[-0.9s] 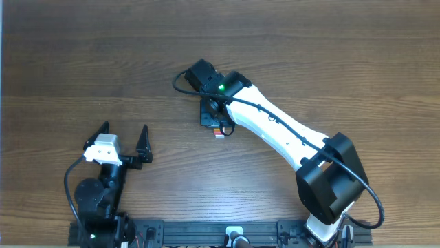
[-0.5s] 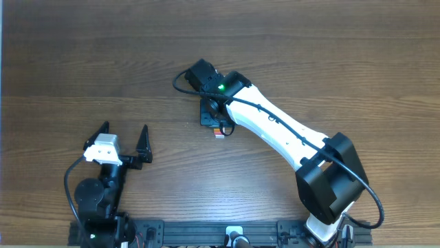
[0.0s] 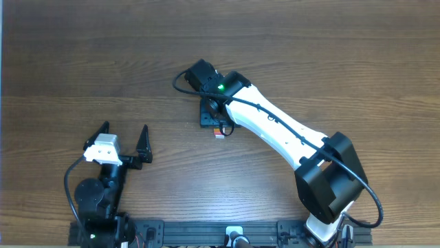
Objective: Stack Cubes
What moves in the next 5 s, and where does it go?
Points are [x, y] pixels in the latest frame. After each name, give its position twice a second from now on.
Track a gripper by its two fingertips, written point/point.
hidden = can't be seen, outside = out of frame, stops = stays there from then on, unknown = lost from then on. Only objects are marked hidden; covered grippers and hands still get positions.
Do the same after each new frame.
robot's right gripper: [209, 120]/[226, 119] [207, 96]/[234, 95] [212, 91]/[232, 89] [211, 91]/[230, 90] [219, 94]/[224, 94] [217, 87]/[221, 87] [208, 89]/[213, 88] [213, 114]/[218, 114] [214, 118]/[219, 117] stops

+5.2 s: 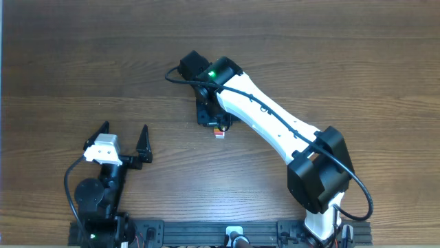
robot's right gripper: [215, 121]/[220, 121] [215, 121]/[220, 121] [215, 123]/[220, 122] [199, 122]/[233, 119] [258, 60]/[291, 62] [277, 76]/[311, 76] [305, 93]/[342, 95] [304, 120]/[343, 118] [299, 124]/[338, 117] [294, 128]/[331, 122] [295, 127]/[332, 122]

